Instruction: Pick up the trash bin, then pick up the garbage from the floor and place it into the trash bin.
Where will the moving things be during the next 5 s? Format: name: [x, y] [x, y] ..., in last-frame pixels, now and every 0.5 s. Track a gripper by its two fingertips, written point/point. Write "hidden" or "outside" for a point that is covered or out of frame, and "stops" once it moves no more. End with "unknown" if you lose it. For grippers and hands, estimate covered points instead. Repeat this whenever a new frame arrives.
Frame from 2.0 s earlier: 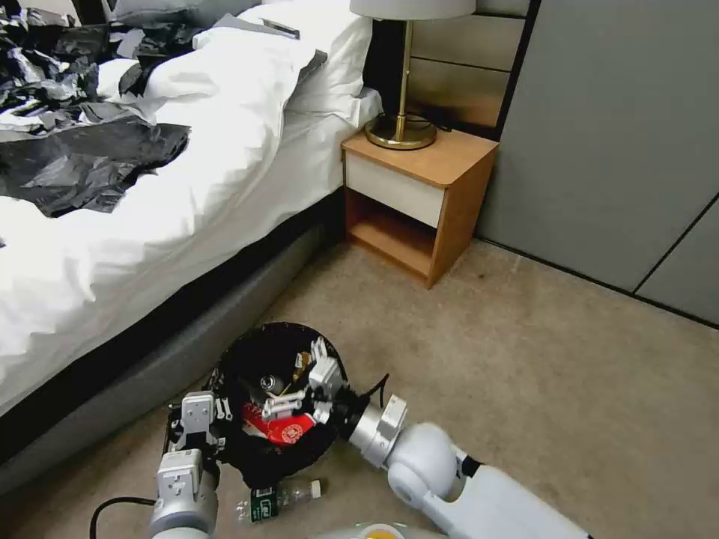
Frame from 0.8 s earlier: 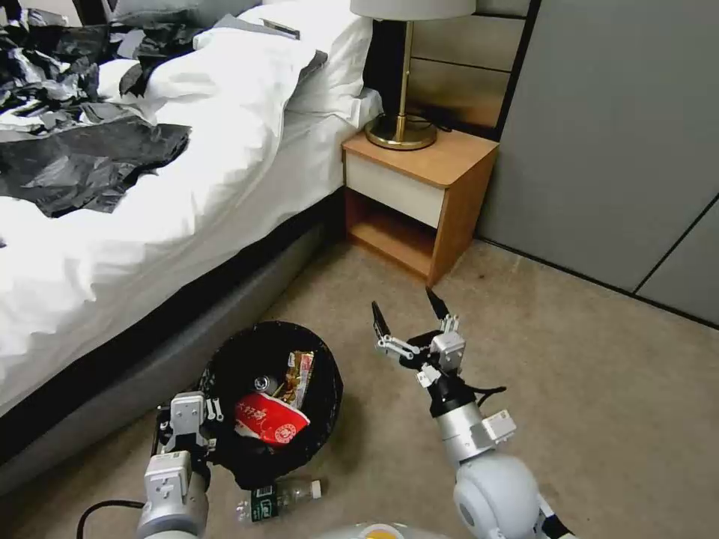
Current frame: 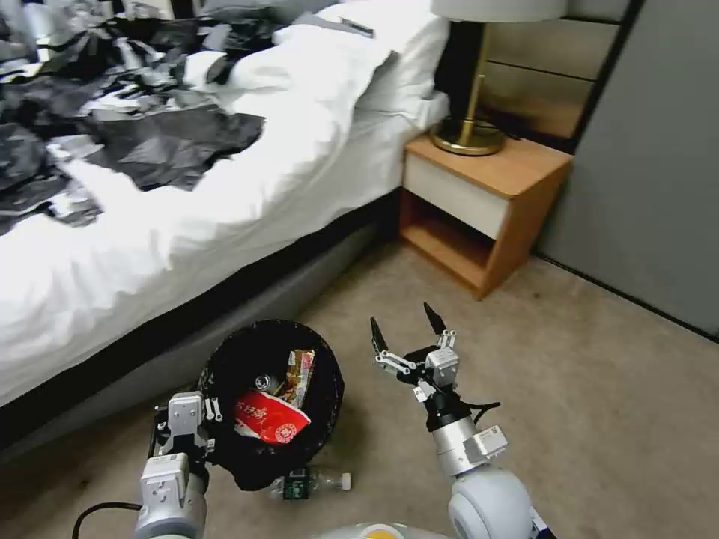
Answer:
trash bin with black liner: [272, 401] [270, 404] [270, 412] stops
clear plastic bottle with green label: [308, 484] [351, 472] [397, 472] [427, 478] [427, 478] [427, 478] [427, 478] [427, 479] [428, 473] [422, 431] [400, 339]
robot's left gripper: [204, 377]/[206, 376] [203, 381]/[205, 380] [202, 386]/[205, 386] stops
robot's right gripper: [424, 306]/[373, 321] [420, 306]/[369, 323] [416, 311]/[366, 333] [416, 312]/[367, 334] [415, 369]/[377, 401] [422, 421]/[391, 456] [441, 442]/[413, 476] [439, 453]/[414, 484] [429, 464]/[418, 477] [424, 461]/[417, 470] [398, 335]/[389, 342]

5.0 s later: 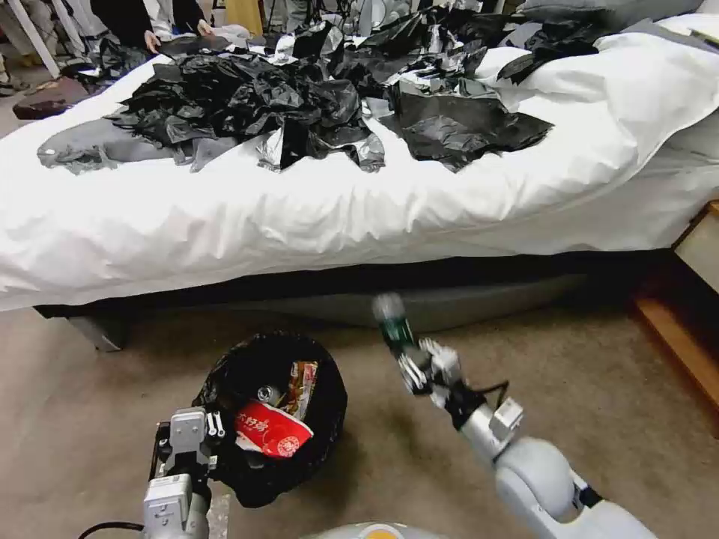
clear plastic bottle with green label: [400, 339] [308, 296] [264, 348] [272, 364] [281, 380] [286, 397] [277, 418] stops
robot's right gripper: [398, 335]/[389, 342] [309, 287]/[295, 303] [259, 337]/[247, 351] [269, 354]/[255, 372] [283, 350]/[247, 400] [296, 333]/[253, 392] [364, 243]/[304, 291] [435, 298]/[376, 316] [429, 324]/[374, 337] [435, 320]/[380, 334] [435, 318]/[380, 335]

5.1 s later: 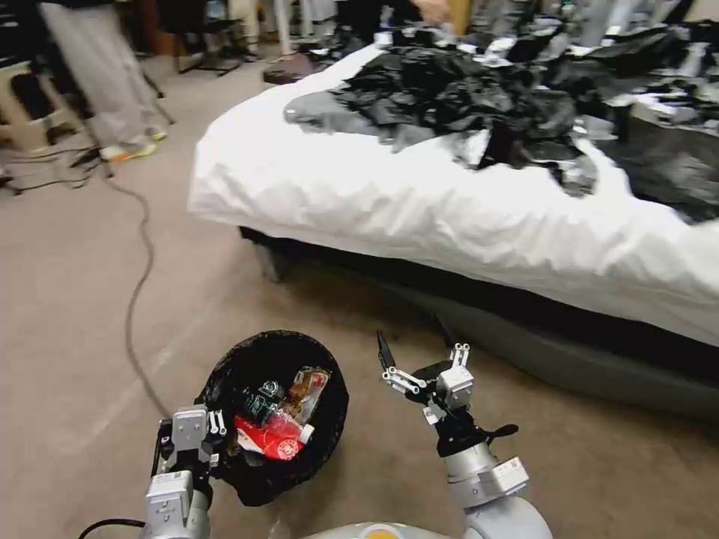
robot's left gripper: [208, 388]/[210, 388] [206, 384]/[209, 384] [206, 385]/[208, 385] [206, 382]/[208, 382] [208, 384]/[210, 384] [210, 384]/[212, 384] [221, 393]/[223, 393] [227, 407]/[229, 407] [221, 407]/[230, 404] [203, 396]/[243, 386] [189, 380]/[244, 370]
robot's right gripper: [435, 317]/[380, 333] [436, 312]/[381, 330] [428, 318]/[375, 341] [428, 314]/[375, 337] [426, 315]/[373, 338] [425, 315]/[372, 338] [429, 316]/[377, 339] [430, 321]/[378, 345] [430, 328]/[377, 353] [429, 331]/[376, 357] [436, 327]/[382, 351]

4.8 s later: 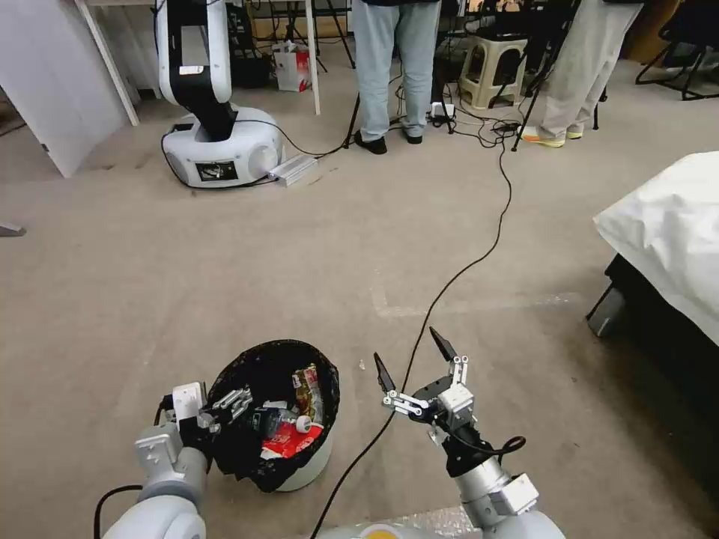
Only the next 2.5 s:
robot's left gripper: [190, 386]/[244, 373] [187, 362]/[247, 358] [188, 355]/[252, 355] [188, 361]/[252, 360] stops
robot's right gripper: [430, 331]/[377, 356] [457, 317]/[401, 334] [491, 312]/[432, 320] stops

